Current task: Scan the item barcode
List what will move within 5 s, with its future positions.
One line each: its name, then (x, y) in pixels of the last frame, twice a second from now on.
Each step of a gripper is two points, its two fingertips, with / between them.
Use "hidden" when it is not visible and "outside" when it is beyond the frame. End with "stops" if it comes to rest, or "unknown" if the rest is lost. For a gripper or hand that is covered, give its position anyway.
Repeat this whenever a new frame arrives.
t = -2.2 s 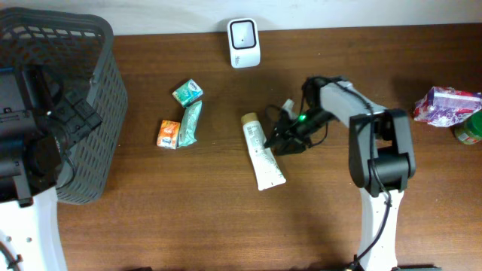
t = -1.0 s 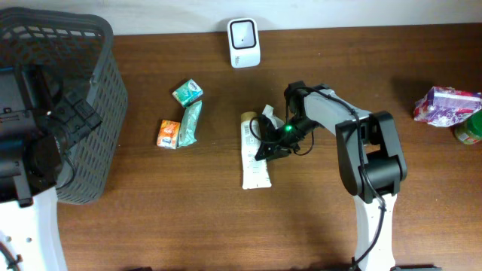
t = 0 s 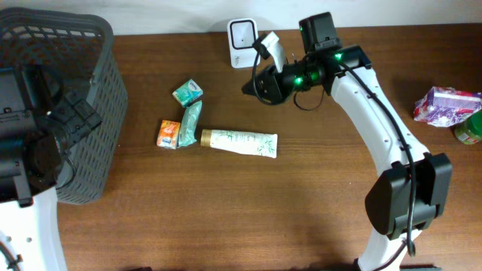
white tube with gold cap: (240, 142) (240, 142) (239, 146) (246, 151) (267, 151) (273, 147) (269, 140) (266, 133) (257, 103) (252, 82) (267, 101)
robot's right gripper: (243, 89)/(243, 89) (238, 139)/(255, 119) (231, 156)/(242, 138) (230, 150)/(231, 150) (279, 144)/(290, 149) (280, 143)/(298, 136) (257, 159)/(290, 145) (278, 167)/(281, 166) (257, 116)/(257, 116) (247, 98)/(247, 98) (281, 119)/(281, 119)

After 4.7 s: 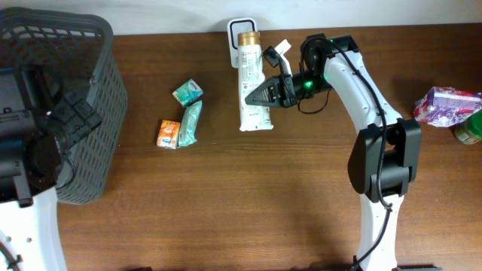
white tube with gold cap: (252, 83) (277, 112) (281, 128) (273, 135) (273, 135) (260, 107) (248, 73) (249, 54) (308, 75) (442, 117) (450, 149)
robot's right gripper: (247, 99)/(247, 99) (312, 121)/(313, 121) (263, 138)/(279, 135) (272, 134)/(297, 130) (262, 142)/(286, 139) (268, 135)/(274, 134) (239, 52)/(240, 52) (245, 52)/(245, 52) (262, 68)/(262, 68) (445, 108)/(445, 109) (455, 148)/(455, 148)

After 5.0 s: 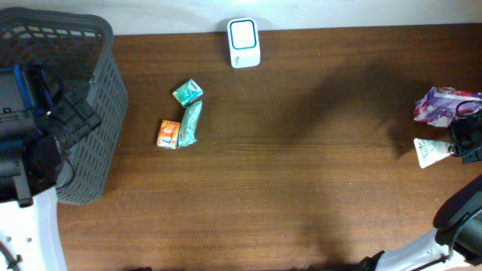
white tube with gold cap: (450, 149) (456, 156) stops
teal wipes pouch: (190, 124) (190, 124) (190, 124) (190, 124) (189, 124) (190, 125) (194, 130) (199, 135) (212, 140) (248, 141) (248, 139)
robot's right gripper: (455, 148)/(455, 148) (455, 147)/(458, 163) (423, 81)/(430, 100) (221, 99)/(247, 103) (182, 135)/(206, 134) (185, 128)/(187, 128) (228, 147)/(232, 147) (200, 128)/(220, 126) (214, 134)/(214, 135) (259, 134)/(285, 138) (242, 140)/(251, 141)

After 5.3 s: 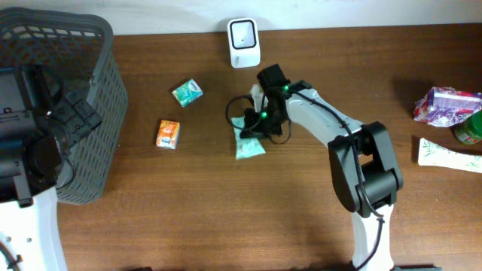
teal wipes pouch: (247, 137) (255, 107) (274, 93) (294, 132) (279, 142) (267, 146) (266, 146) (253, 115) (249, 48) (257, 33) (358, 91)
robot's right gripper: (244, 137)/(245, 137) (249, 66)/(250, 66) (270, 77)/(270, 77) (302, 131)/(306, 131) (266, 141)/(284, 140) (272, 132)/(288, 131) (264, 144)/(276, 142) (254, 99)/(255, 99) (251, 30)/(251, 30) (254, 33)/(254, 33) (380, 92)/(380, 92)

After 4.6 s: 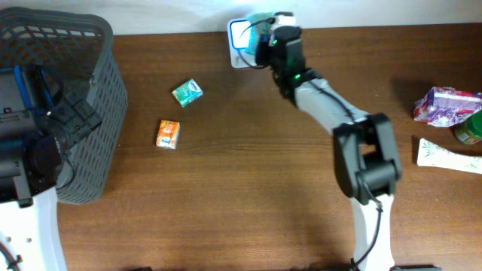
teal wipes pouch: (261, 34) (394, 111) (407, 121) stops
small orange tissue pack: (168, 134) (168, 134) (168, 134) (168, 134) (167, 135) (176, 128) (230, 86) (274, 63) (269, 61) (275, 78) (295, 118)
robot's right gripper: (266, 36)/(267, 36) (394, 106)/(395, 107) (325, 72)/(356, 80) (187, 109)/(215, 113) (163, 135)/(176, 139) (175, 134)/(175, 134) (238, 86)/(238, 86) (278, 68)/(278, 68) (272, 60)/(272, 60) (265, 75)/(265, 75) (306, 119)/(306, 119)

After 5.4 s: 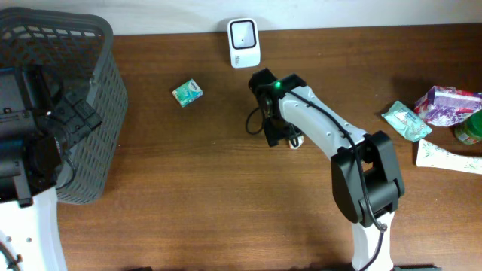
small orange tissue pack: (295, 134) (296, 133) (293, 135) (267, 25) (251, 34) (253, 26) hidden (407, 69) (420, 95) (434, 122) hidden
robot's right gripper: (280, 142)/(303, 133) (293, 132)/(317, 130) (289, 138)/(293, 138) (261, 28)/(262, 28) (248, 38)/(249, 38) (250, 28)/(250, 28) (264, 32)/(265, 32) (408, 69)/(408, 69) (473, 133)/(473, 133) (452, 91)/(474, 123) (339, 56)/(375, 74)

